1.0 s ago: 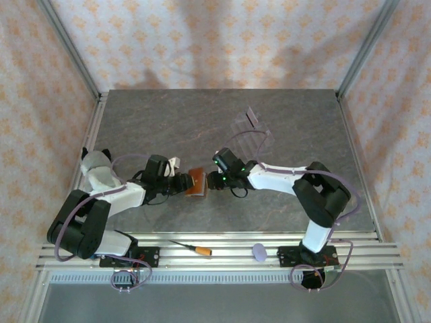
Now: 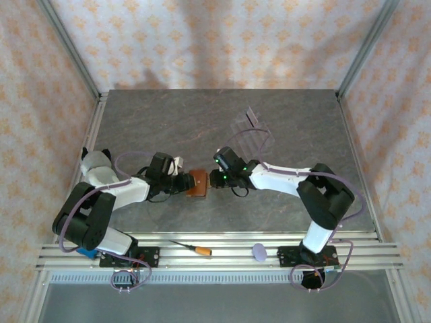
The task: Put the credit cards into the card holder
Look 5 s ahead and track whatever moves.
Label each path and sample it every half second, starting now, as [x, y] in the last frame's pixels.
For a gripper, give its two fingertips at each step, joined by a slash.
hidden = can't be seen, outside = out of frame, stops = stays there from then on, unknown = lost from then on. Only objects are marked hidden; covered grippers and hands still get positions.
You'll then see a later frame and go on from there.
robot's right gripper: [213, 180]/[218, 179] [214, 180]/[214, 180] [209, 180]/[209, 180] [206, 179]/[206, 179] [205, 180]/[205, 180] [202, 180]/[202, 180] [202, 177]/[202, 177] stops

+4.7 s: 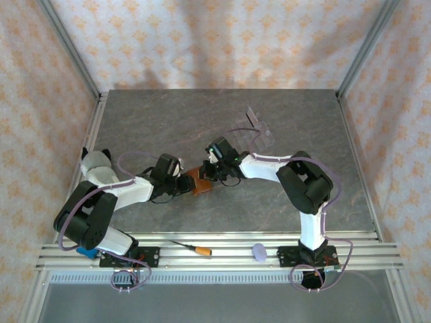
robot's left gripper: [191, 187]/[194, 185] [191, 187]/[194, 185] [191, 187]/[194, 185] [185, 183]/[189, 181] [164, 167]/[174, 164] [136, 163]/[160, 158] [127, 167]/[153, 166] [123, 163]/[148, 164] [122, 156]/[146, 153] [126, 149]/[149, 146] [126, 150]/[149, 148]
robot's right gripper: [200, 177]/[200, 177] [199, 176]/[199, 176] [199, 177]/[199, 177] [197, 175]/[201, 175] [195, 153]/[211, 154] [268, 137]/[289, 144] [297, 153]/[318, 163] [297, 155]/[319, 163] [297, 152]/[319, 159] [297, 146]/[319, 154] [296, 147]/[318, 155]

